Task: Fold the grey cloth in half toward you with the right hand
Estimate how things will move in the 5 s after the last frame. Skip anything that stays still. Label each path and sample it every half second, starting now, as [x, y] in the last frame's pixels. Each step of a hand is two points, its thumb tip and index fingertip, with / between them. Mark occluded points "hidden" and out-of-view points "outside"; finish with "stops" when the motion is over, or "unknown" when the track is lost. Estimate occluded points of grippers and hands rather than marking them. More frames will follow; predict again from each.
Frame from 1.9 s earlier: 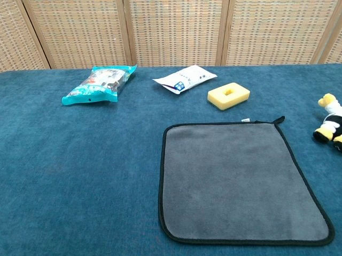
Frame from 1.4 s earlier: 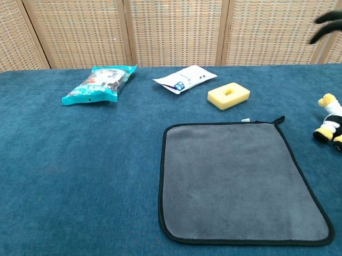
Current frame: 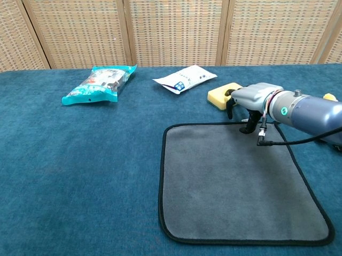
grey and green cloth: [238, 184] [238, 184] [238, 184] [238, 183] [239, 187] [241, 194] [243, 201] [245, 203] stops
silver and black robot hand: [240, 130]/[230, 119] [238, 132]/[234, 125] [239, 130]/[235, 123] [242, 131]/[239, 124] [257, 149]/[254, 143] [270, 176]/[266, 171] [279, 202]/[274, 195] [285, 217]/[279, 208] [291, 229]/[283, 220] [290, 232]/[248, 188] [262, 227]/[218, 189]

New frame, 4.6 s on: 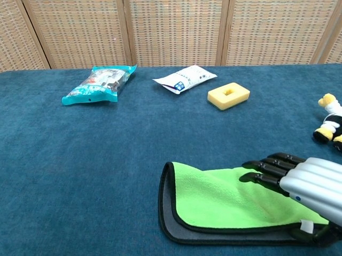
silver and black robot hand: [290, 233]/[239, 179] [254, 226]/[212, 192] [232, 237]/[204, 215] [227, 235]/[201, 215] [226, 237]/[207, 222] [224, 237]/[213, 226] [221, 240]/[213, 231] [221, 246]/[212, 238] [233, 249]/[179, 194] [278, 183]/[227, 118] [310, 134]/[269, 69]

